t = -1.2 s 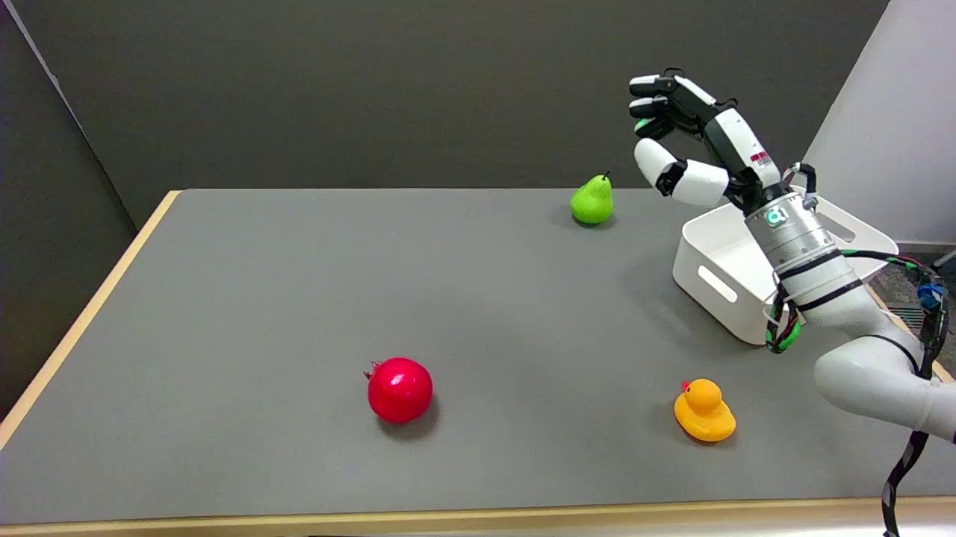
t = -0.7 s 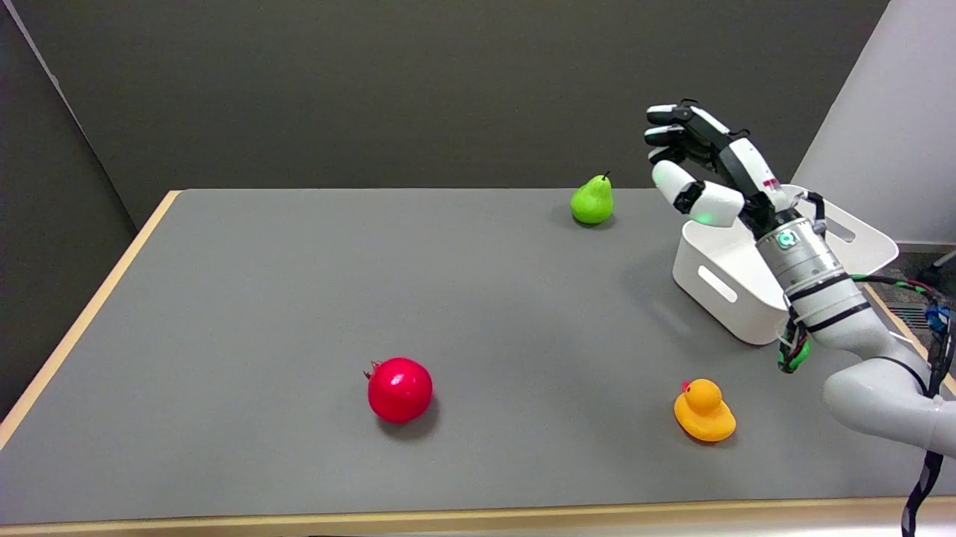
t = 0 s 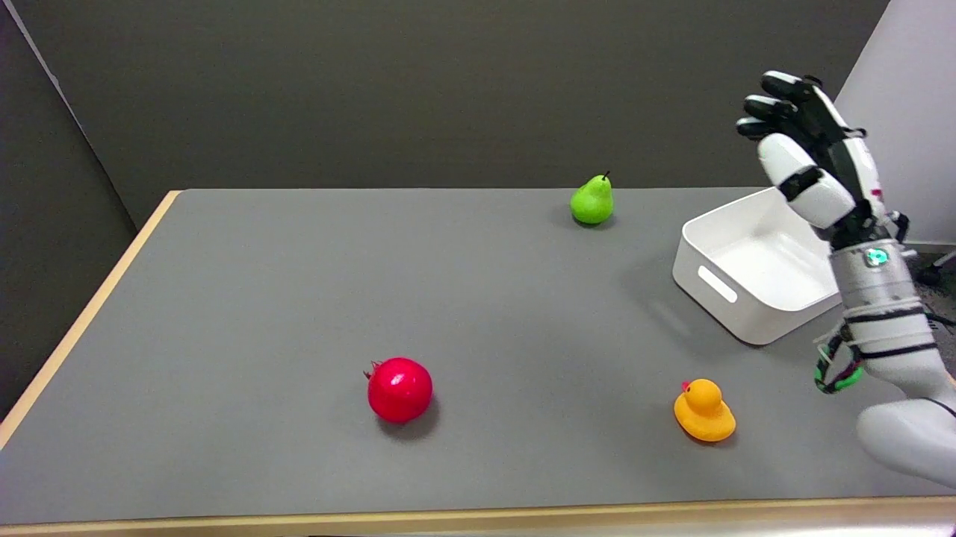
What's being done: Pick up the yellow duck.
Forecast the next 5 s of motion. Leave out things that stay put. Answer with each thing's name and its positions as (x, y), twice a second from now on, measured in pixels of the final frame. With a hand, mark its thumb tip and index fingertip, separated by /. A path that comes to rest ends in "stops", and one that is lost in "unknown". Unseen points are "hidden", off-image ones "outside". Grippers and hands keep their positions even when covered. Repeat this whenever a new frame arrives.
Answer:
yellow rubber duck: (704, 412) (704, 412) (704, 412) (704, 412) (704, 412) (704, 412) (704, 412) (704, 412) (704, 411) (705, 409) (696, 378)
five-fingered robot hand: (768, 140)/(765, 79) (804, 192)/(807, 129) (795, 272)/(800, 203) (777, 351)/(780, 271) (759, 397)/(756, 308) (738, 416)/(731, 327) (718, 423)/(711, 338) (705, 420)/(701, 340) (699, 419)/(695, 340) (698, 427)/(693, 348) (687, 390)/(690, 326)

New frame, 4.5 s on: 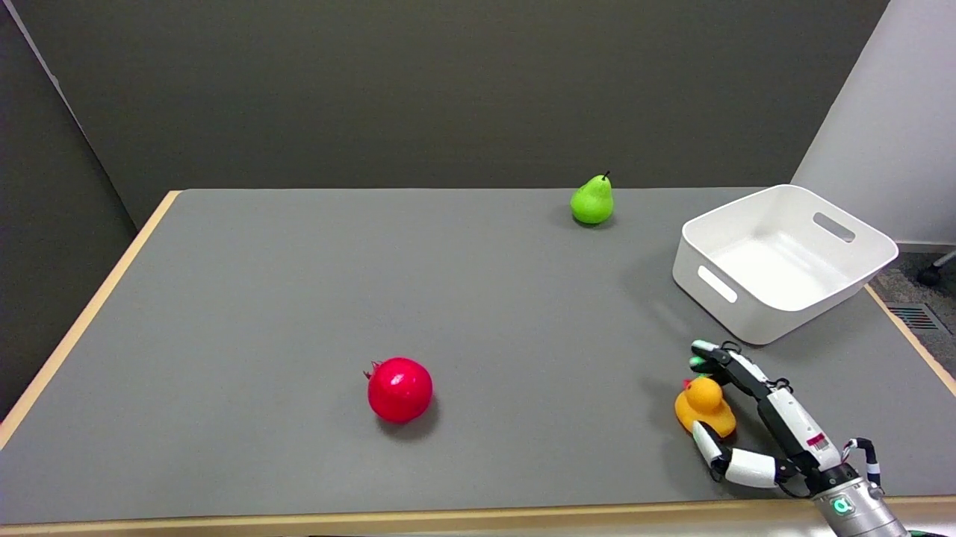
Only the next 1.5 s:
yellow rubber duck: (705, 409) (696, 378) (688, 347) (683, 328)
five-fingered robot hand: (698, 427)/(693, 348) (687, 390)/(690, 326) (676, 353)/(686, 305) (669, 331)/(684, 292)

